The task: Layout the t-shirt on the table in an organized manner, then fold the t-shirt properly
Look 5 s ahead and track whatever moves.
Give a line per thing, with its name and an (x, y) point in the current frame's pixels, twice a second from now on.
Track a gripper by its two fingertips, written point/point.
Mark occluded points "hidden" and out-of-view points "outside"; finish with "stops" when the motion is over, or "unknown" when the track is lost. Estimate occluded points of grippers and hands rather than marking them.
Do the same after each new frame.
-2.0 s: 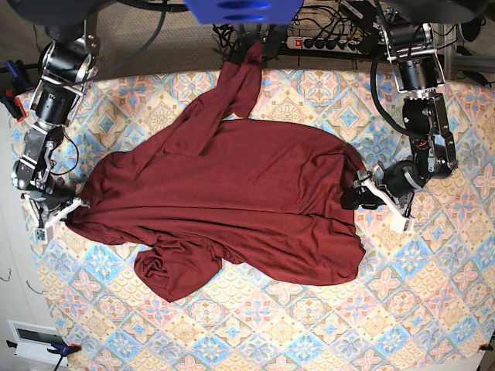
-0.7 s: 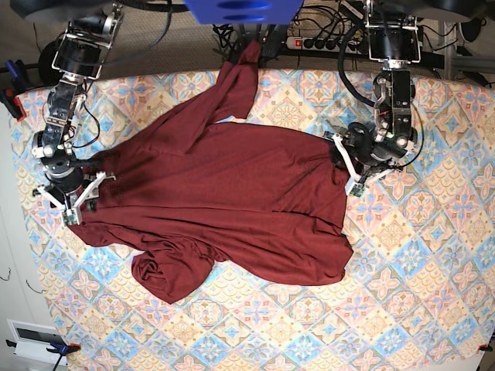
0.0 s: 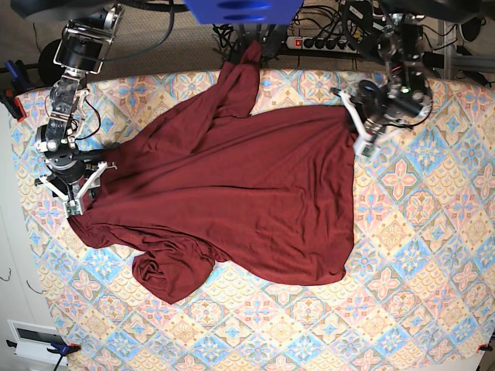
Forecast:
dark red long-sleeved t-shirt: (228, 190) (235, 185) (236, 181) (240, 180) (212, 196) stops
robot's left gripper: (355, 115)/(353, 114) (384, 114)/(374, 112) (388, 155)/(358, 150) (393, 178)/(365, 178) (384, 182)/(355, 180) (349, 211)/(317, 205) (323, 252)/(295, 253) (299, 256)/(298, 256) (374, 305)/(363, 308) (346, 251)/(319, 255) (322, 243)/(296, 251)
robot's right gripper: (93, 188)/(78, 190) (93, 188)/(79, 190) (142, 185)/(128, 192) (144, 201)/(131, 205) (104, 240)/(91, 243) (73, 276)/(59, 278) (55, 221)/(41, 224) (61, 202)/(46, 206) (80, 197)/(65, 201) stops

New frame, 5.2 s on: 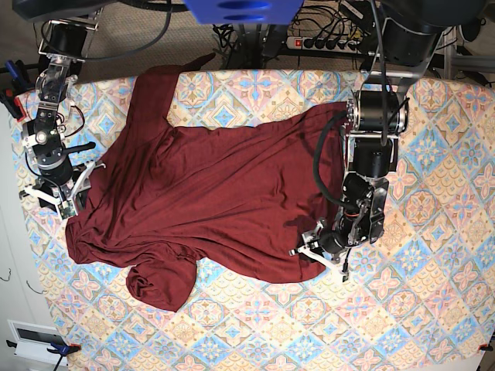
dark red long-sleeved t-shirt: (210, 196) (216, 202) (227, 210) (227, 210) (227, 210) (221, 210) (214, 210) (213, 220) stops
robot's left gripper: (308, 246)/(299, 249) (383, 315)/(377, 318) (380, 277)/(354, 285) (335, 209)/(308, 214) (308, 176)/(282, 179) (305, 176)/(279, 180) (305, 174)/(279, 178) (252, 155)/(225, 153) (185, 150)/(159, 131) (138, 155)/(122, 125) (137, 155)/(123, 124)
robot's right gripper: (79, 200)/(64, 205) (78, 203)/(63, 208) (101, 188)/(86, 195) (112, 168)/(97, 179) (136, 172)/(121, 184) (133, 157)/(119, 168) (93, 181)/(92, 181) (79, 233)/(78, 233) (79, 239)/(67, 242) (48, 225)/(35, 228) (25, 163)/(12, 165)

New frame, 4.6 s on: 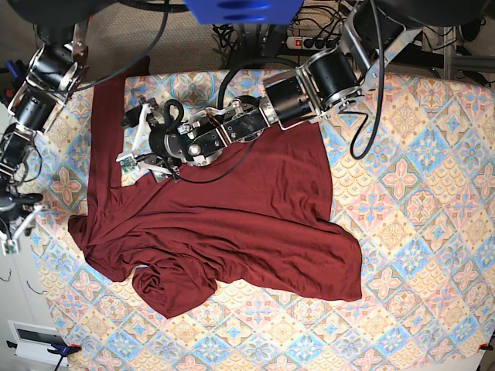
robot's left gripper: (134, 153)/(120, 122) (135, 158)/(121, 128) (168, 187)/(145, 166) (189, 191)/(165, 169) (189, 192)/(166, 171) (191, 191)/(167, 169) (185, 177)/(162, 154) (174, 172)/(151, 148) (136, 152)/(117, 126) (140, 162)/(119, 137) (172, 190)/(146, 172)
robot's right gripper: (31, 226)/(19, 227) (33, 154)/(20, 157) (68, 112)/(55, 117) (94, 100)/(82, 108) (93, 97)/(81, 104) (107, 105)/(106, 106) (77, 182)/(76, 182) (93, 227)/(90, 227) (65, 191)/(52, 191) (67, 135)/(54, 137) (112, 120)/(103, 125)

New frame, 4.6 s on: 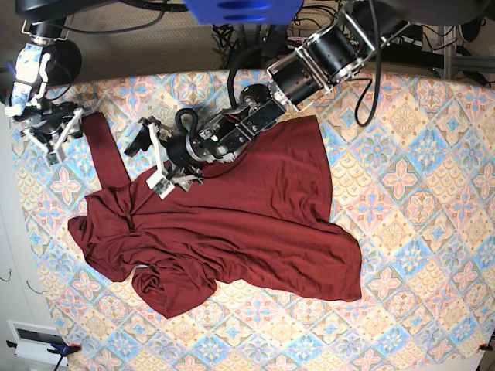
dark red long-sleeved t-shirt: (215, 223) (216, 221) (218, 219) (219, 217) (220, 216) (221, 215) (223, 214) (226, 215) stops
robot's left gripper: (144, 170)/(122, 147) (174, 185)/(147, 168) (185, 180)/(160, 161) (182, 128)/(162, 102) (199, 102)/(198, 101) (287, 83)/(287, 83) (372, 104)/(372, 103) (378, 110)/(377, 109) (386, 109)/(386, 108) stops
robot's right gripper: (78, 127)/(65, 131) (138, 114)/(130, 120) (138, 120)/(130, 127) (117, 129)/(109, 135) (102, 136)/(93, 141) (98, 164)/(88, 169) (99, 176)/(90, 181) (116, 190)/(104, 197) (108, 172)/(90, 177) (96, 187)/(78, 190) (99, 188)/(81, 191)

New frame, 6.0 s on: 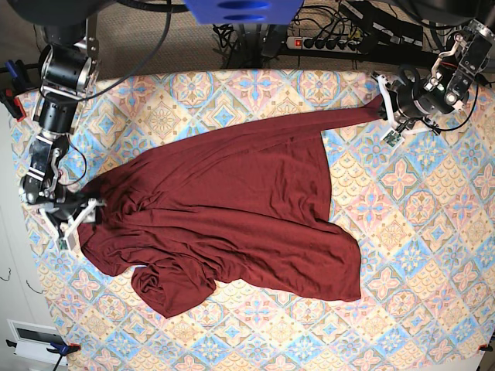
dark red long-sleeved t-shirt: (226, 215) (226, 215) (222, 213) (212, 202) (201, 191) stops
robot's left gripper: (385, 109)/(385, 109) (385, 109)/(385, 109) (385, 109)/(385, 109) (388, 111)/(387, 110) (418, 125)/(417, 124) (362, 146)/(350, 142) (333, 134)/(314, 136) (304, 129)/(285, 130) (311, 135)/(311, 135) (363, 147)/(362, 147) (339, 153)/(325, 163)
robot's right gripper: (99, 209)/(81, 210) (97, 205)/(88, 206) (67, 186)/(67, 186) (39, 152)/(39, 151) (41, 138)/(40, 138) (41, 139)/(41, 138) (41, 139)/(41, 139) (41, 139)/(41, 139) (37, 149)/(36, 149) (37, 148)/(36, 148) (40, 147)/(40, 147)

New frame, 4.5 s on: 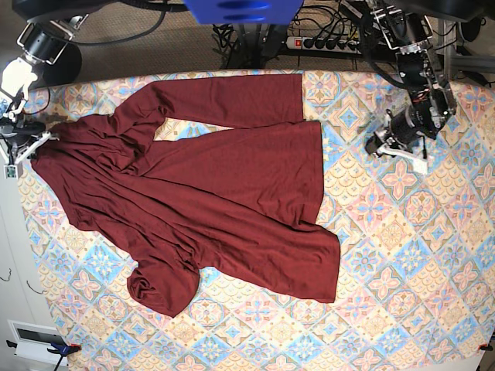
dark red long-sleeved t-shirt: (199, 188) (199, 188) (199, 188) (199, 188) (202, 188) (206, 192) (209, 191) (214, 188) (223, 185) stops
robot's left gripper: (363, 147)/(362, 147) (339, 153)/(325, 163) (314, 154)/(290, 167) (289, 155)/(278, 159) (311, 162)/(310, 163) (361, 186)/(360, 187) (365, 164)/(364, 165) (381, 137)/(376, 140) (398, 134)/(392, 137) (401, 132)/(391, 139) (384, 123)/(359, 131)
robot's right gripper: (37, 148)/(36, 148) (40, 147)/(40, 147) (40, 147)/(40, 147) (40, 147)/(40, 147) (40, 147)/(40, 147) (39, 152)/(38, 152) (57, 151)/(56, 151) (58, 174)/(58, 174) (59, 166)/(59, 166) stops

